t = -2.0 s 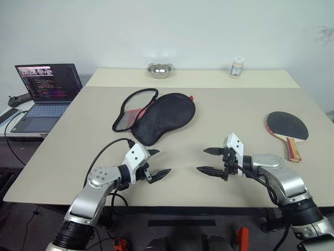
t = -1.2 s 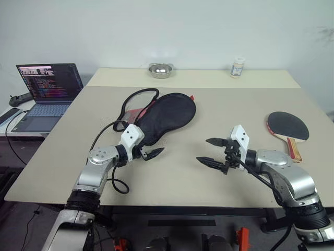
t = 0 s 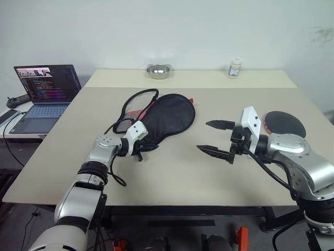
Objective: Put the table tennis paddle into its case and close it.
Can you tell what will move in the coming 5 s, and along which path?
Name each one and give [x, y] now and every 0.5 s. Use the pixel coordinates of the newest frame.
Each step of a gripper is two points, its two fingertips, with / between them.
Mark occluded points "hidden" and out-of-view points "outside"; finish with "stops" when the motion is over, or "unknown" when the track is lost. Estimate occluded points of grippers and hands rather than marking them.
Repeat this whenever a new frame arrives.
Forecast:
black and red paddle case: [156, 116] [181, 117] [186, 119] [181, 123] [178, 123] [177, 123] [175, 123] [177, 122] [184, 119] [196, 129] [201, 133]
blue and white plush keychain: hidden [178, 111] [176, 113] [175, 113] [173, 113] [172, 113] [170, 113] [170, 114] [172, 115] [178, 119] [181, 120]
left gripper: [156, 143]/[159, 146] [182, 145]/[184, 148] [201, 146]/[203, 150] [199, 135]/[206, 149] [177, 125]/[184, 143] [157, 118]/[164, 137] [147, 119]/[153, 139] [147, 121]/[153, 141] [148, 123]/[153, 143] [158, 123]/[161, 144] [161, 122]/[164, 143]
right gripper: [206, 123]/[196, 146] [218, 118]/[207, 139] [230, 116]/[219, 137] [235, 117]/[222, 134] [224, 126]/[212, 137] [202, 131]/[194, 142] [188, 138]/[185, 143] [199, 134]/[198, 137] [217, 123]/[216, 126] [234, 134]/[232, 136] [240, 136]/[237, 139]

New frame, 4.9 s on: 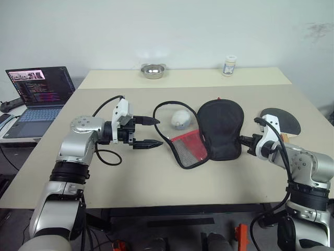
table tennis paddle: [281, 129] [281, 129] [281, 129] [281, 129] [278, 127] [273, 123] [240, 118] [222, 119] [220, 123] [220, 126] [223, 127]
left gripper: [161, 122]/[164, 143] [163, 121]/[165, 142] [172, 124]/[175, 146] [184, 126]/[186, 149] [184, 125]/[187, 148] [174, 121]/[177, 143] [168, 119]/[172, 140] [165, 118]/[170, 139] [164, 119]/[169, 140] [161, 125]/[165, 141] [156, 133]/[159, 143]
right gripper: [239, 137]/[237, 139] [247, 133]/[234, 136] [274, 119]/[257, 130] [283, 125]/[270, 136] [275, 131]/[268, 136] [274, 131]/[270, 134] [242, 130]/[238, 133] [226, 133]/[222, 135] [225, 137]/[221, 139] [231, 134]/[222, 142] [238, 129]/[227, 144]

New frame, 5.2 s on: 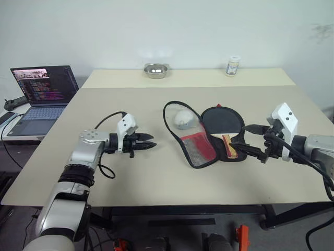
black and red paddle case: [206, 134] [215, 133] [225, 132] [225, 132] [225, 132] [223, 131] [210, 132] [190, 135] [188, 146] [186, 157] [185, 165]
table tennis paddle: [223, 127] [223, 127] [223, 127] [223, 127] [223, 127] [222, 126] [209, 128] [190, 131] [188, 141] [185, 151] [185, 157]
blue and white plush keychain: [184, 119] [184, 119] [184, 119] [184, 119] [184, 119] [182, 119] [174, 120] [161, 120] [153, 128] [146, 135] [142, 139]
left gripper: [154, 137]/[157, 144] [185, 130]/[186, 133] [217, 117]/[218, 119] [180, 111]/[181, 113] [175, 111]/[176, 112] [174, 115]/[174, 117] [163, 123]/[163, 124] [152, 132]/[152, 134] [154, 140]/[154, 142] [156, 148]/[156, 150] [158, 152]/[158, 154]
right gripper: [242, 128]/[229, 144] [254, 128]/[240, 145] [269, 128]/[253, 143] [257, 126]/[239, 135] [253, 129]/[237, 135] [244, 133]/[233, 138] [224, 136]/[219, 139] [201, 141]/[199, 143] [200, 152]/[198, 154] [199, 162]/[197, 165] [201, 169]/[199, 171]

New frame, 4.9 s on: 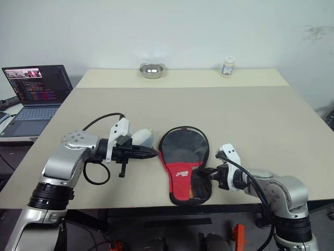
blue and white plush keychain: [142, 139] [144, 138] [144, 138] [145, 137] [146, 136] [147, 135] [147, 134] [150, 131] hidden hidden hidden
left gripper: [158, 152]/[158, 154] [158, 153]/[158, 154] [156, 151]/[156, 153] [134, 129]/[141, 142] [138, 125]/[147, 141] [146, 129]/[152, 142] [147, 133]/[151, 139] [155, 124]/[158, 128] [172, 115]/[175, 118] [196, 119]/[198, 122] [212, 119]/[214, 126]
right gripper: [200, 169]/[198, 172] [202, 168]/[200, 171] [214, 159]/[207, 179] [180, 148]/[169, 165] [176, 150]/[166, 166] [178, 147]/[168, 163] [181, 145]/[170, 160] [180, 147]/[170, 163] [180, 147]/[169, 163] stops

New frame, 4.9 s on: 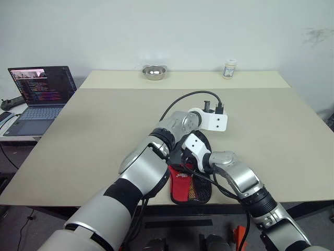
black and red paddle case: [186, 165] [186, 165] [186, 165] [187, 165] [187, 166] [187, 166] [187, 166] [188, 166] [190, 167] [194, 168] [198, 170]
table tennis paddle: [185, 157] [185, 157] [185, 157] [186, 158] [186, 158] [186, 158] [186, 158] [188, 158] [190, 159] [194, 161] [197, 162]
blue and white plush keychain: hidden [214, 125] [212, 121] [212, 121] [212, 121] [212, 121] [213, 120] [220, 124] [229, 141] [231, 180] [233, 208]
left gripper: [210, 121]/[212, 125] [221, 109]/[223, 132] [189, 79]/[205, 94] [191, 110]/[201, 127] [193, 141]/[198, 160] [193, 147]/[197, 167] [192, 147]/[195, 167] [191, 147]/[195, 166] [192, 148]/[197, 166] [195, 149]/[201, 167] [198, 150]/[204, 168]
right gripper: [180, 150]/[169, 165] [179, 151]/[169, 166] [178, 149]/[168, 165] [201, 131]/[189, 144] [224, 113]/[209, 124] [220, 109]/[208, 122] [216, 112]/[209, 121] [222, 120]/[217, 125] [232, 137]/[228, 141] [234, 178]/[230, 184] [234, 208]/[230, 214]

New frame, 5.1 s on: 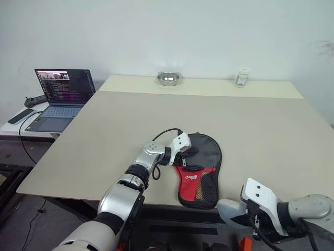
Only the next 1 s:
blue and white plush keychain: [233, 213] [222, 220] [214, 233]
right gripper: [234, 213]/[230, 219] [228, 205]/[223, 223] [224, 176]/[219, 200]

